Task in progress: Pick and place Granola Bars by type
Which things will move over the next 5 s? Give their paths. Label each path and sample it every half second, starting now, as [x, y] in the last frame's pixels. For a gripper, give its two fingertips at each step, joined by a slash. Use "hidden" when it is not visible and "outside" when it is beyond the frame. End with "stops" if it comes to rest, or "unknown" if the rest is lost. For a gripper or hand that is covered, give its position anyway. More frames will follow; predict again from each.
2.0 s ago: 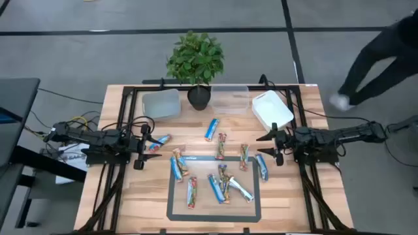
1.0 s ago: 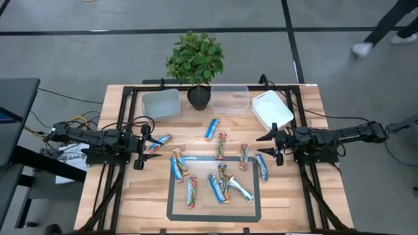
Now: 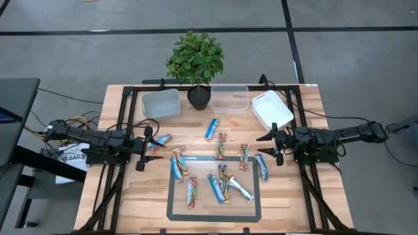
blue granola bar: [159, 143] [159, 143] [159, 143] hidden hidden [172, 142] [174, 119] [159, 99] [161, 104] hidden [165, 110]
robot's left gripper: [166, 147]/[164, 157] [168, 140]/[169, 149] [164, 138]/[167, 147] [159, 139]/[162, 147] [159, 141]/[161, 146] [173, 142]/[174, 143] [178, 115]/[179, 116] [158, 101]/[159, 103] [161, 105]/[163, 107] [164, 102]/[168, 107] [180, 135]/[179, 143]

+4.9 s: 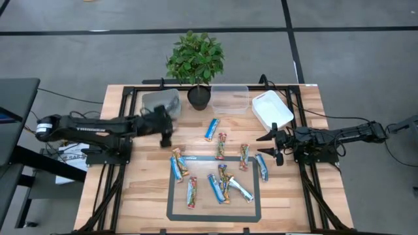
blue granola bar: [176, 169] [176, 169] [176, 169] [178, 168] [185, 163] [189, 143] [199, 115] [223, 106] hidden hidden hidden
robot's left gripper: [179, 122]/[180, 129] [174, 165]/[170, 172] [178, 166]/[173, 171] [180, 166]/[175, 170] [183, 167]/[183, 168] [199, 140]/[200, 143] [200, 107]/[201, 109] [229, 101]/[229, 103] [231, 96]/[231, 97] [231, 92]/[231, 98] [235, 106]/[236, 113]

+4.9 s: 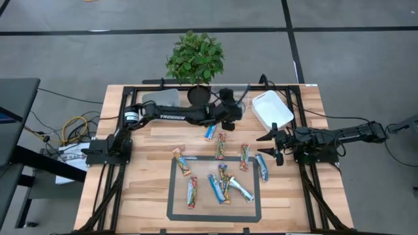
blue granola bar: [212, 129] hidden hidden hidden [213, 130] [214, 130] [226, 126] [232, 111] [230, 94] hidden hidden
robot's left gripper: [236, 101]/[237, 109] [220, 121]/[222, 128] [210, 124]/[215, 130] [208, 126]/[213, 131] [209, 130]/[214, 134] [212, 132]/[215, 135] [225, 131]/[226, 133] [235, 111]/[237, 113] [226, 96]/[227, 98] [225, 94]/[228, 100] [231, 100]/[235, 110]

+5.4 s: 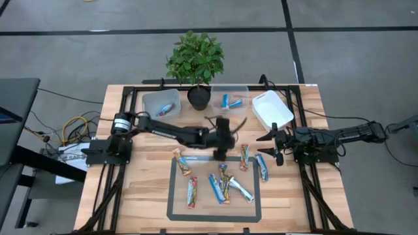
brown granola bar: [182, 162] hidden hidden [182, 162] [182, 162] [182, 163] [203, 145] [214, 128] [223, 116] [229, 110] [235, 104]
robot's left gripper: [233, 132]/[232, 141] [200, 161]/[195, 169] [181, 163]/[175, 170] [185, 160]/[179, 165] [185, 161]/[180, 164] [185, 161]/[183, 162] [206, 141]/[206, 143] [216, 122]/[217, 124] [232, 107]/[232, 108] [238, 94]/[238, 95] [236, 94]/[237, 98]

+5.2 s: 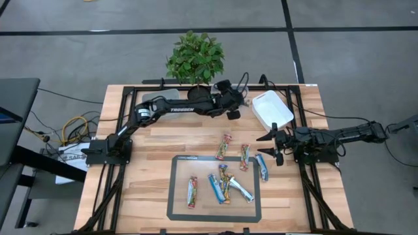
silver-backed granola bar: [241, 189] [241, 189] [241, 189] [241, 189] [241, 189] [241, 189] [241, 189] [241, 189] [244, 187] [246, 186] [243, 168]
robot's left gripper: [234, 91]/[236, 98] [242, 102]/[243, 110] [237, 135]/[237, 144] [231, 160]/[229, 169] [229, 181]/[225, 189] [232, 190]/[226, 197] [238, 188]/[232, 194] [241, 185]/[235, 190] [243, 182]/[237, 187] [241, 185]/[239, 186] [243, 162]/[242, 164]

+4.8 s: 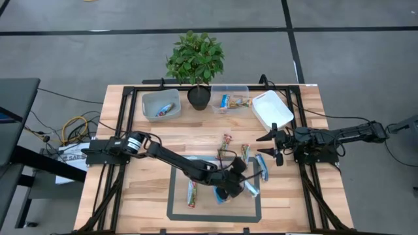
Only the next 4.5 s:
silver-backed granola bar: [247, 185] [237, 142] [236, 102] [235, 100] [232, 98] [230, 96] stops
robot's left gripper: [246, 177]/[244, 179] [232, 137]/[232, 140] [226, 101]/[227, 103] [228, 97]/[229, 99] [226, 89]/[229, 97] [237, 101]/[240, 111] [241, 129]/[243, 139] [229, 144]/[233, 153] [222, 141]/[229, 148] [222, 142]/[228, 149]

